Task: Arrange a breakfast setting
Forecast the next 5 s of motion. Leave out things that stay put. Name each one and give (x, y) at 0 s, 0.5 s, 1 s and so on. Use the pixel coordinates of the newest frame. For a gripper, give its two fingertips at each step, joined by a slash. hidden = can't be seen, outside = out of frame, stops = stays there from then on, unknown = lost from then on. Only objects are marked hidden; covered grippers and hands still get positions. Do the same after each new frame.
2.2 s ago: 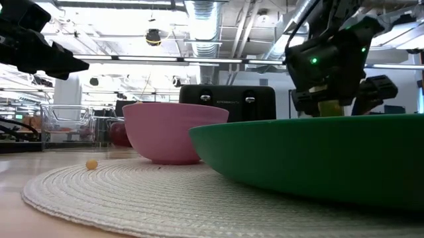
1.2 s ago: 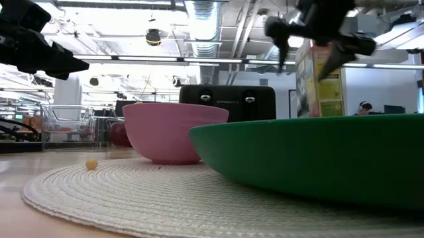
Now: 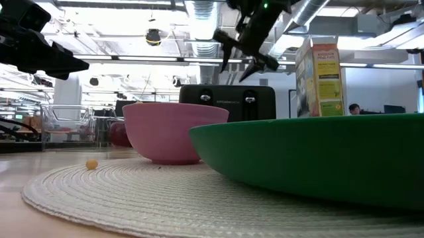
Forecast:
slice of toast: hidden hidden hidden hidden hidden hidden (237, 87) (239, 51) hidden hidden (282, 8)
robot's right gripper: (222, 71)/(240, 81) (225, 89)/(243, 96) (230, 93)/(247, 98) (226, 96)/(239, 101) (230, 98)/(238, 100) (234, 90)/(241, 92) (236, 75)/(243, 77) (242, 34)/(248, 38) outside outside outside

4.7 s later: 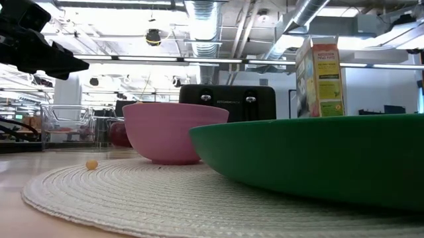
slice of toast: hidden (282, 8) (313, 58) (293, 106) (293, 120) hidden hidden hidden hidden hidden hidden
robot's right gripper: outside outside (305, 19)/(316, 41) (294, 72)/(304, 92) (282, 81)/(302, 118) (289, 60)/(318, 111) (309, 32)/(337, 71) outside outside outside outside

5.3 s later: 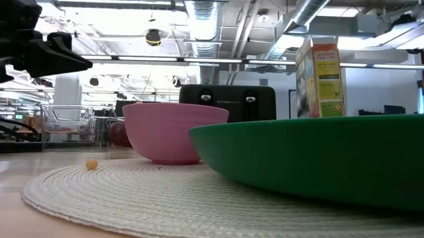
robot's left gripper: (91, 67)/(88, 69) (87, 58)/(82, 59) (95, 18)/(92, 11) (97, 11)/(95, 4) (95, 32)/(95, 27) (95, 20)/(95, 14) (93, 25)/(93, 19) (93, 18)/(93, 12) (94, 12)/(93, 1) outside outside
robot's right gripper: outside outside outside outside outside outside/(314, 25) (332, 26)/(318, 49) (341, 51)/(327, 71) (341, 59)/(328, 79) (338, 61)/(326, 81) (338, 69)/(328, 88)

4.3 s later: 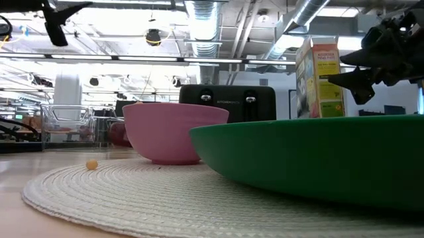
robot's right gripper: (338, 61)/(326, 81) (338, 64)/(327, 84) (339, 74)/(329, 93) stops

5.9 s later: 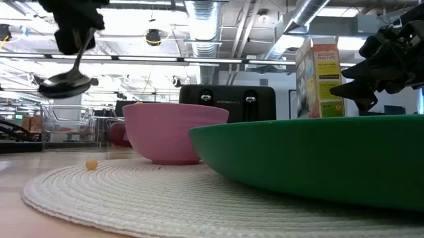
metal spoon: (70, 75) (46, 116) (35, 143) (34, 152) (34, 155) (33, 157) (35, 157) (22, 155) (33, 155) (43, 156) (41, 158)
robot's left gripper: (105, 28)/(105, 28) (99, 70)/(99, 70) (91, 97)/(91, 97) (89, 114)/(89, 114) (88, 126)/(88, 125) (93, 129)/(93, 128) (98, 127)/(98, 127) (98, 136)/(98, 136) (109, 133)/(109, 133) (118, 131)/(118, 130) (118, 131)/(119, 130)

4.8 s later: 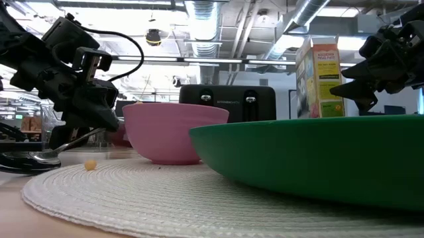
robot's left gripper: (119, 129)/(119, 129) (118, 131)/(118, 130) (118, 136)/(121, 129) (119, 135)/(122, 129) (138, 76)/(139, 68) (145, 33)/(146, 27) (128, 50)/(132, 46) (109, 77)/(129, 68) (104, 93)/(132, 87) (104, 110)/(132, 107) (105, 121)/(132, 118)

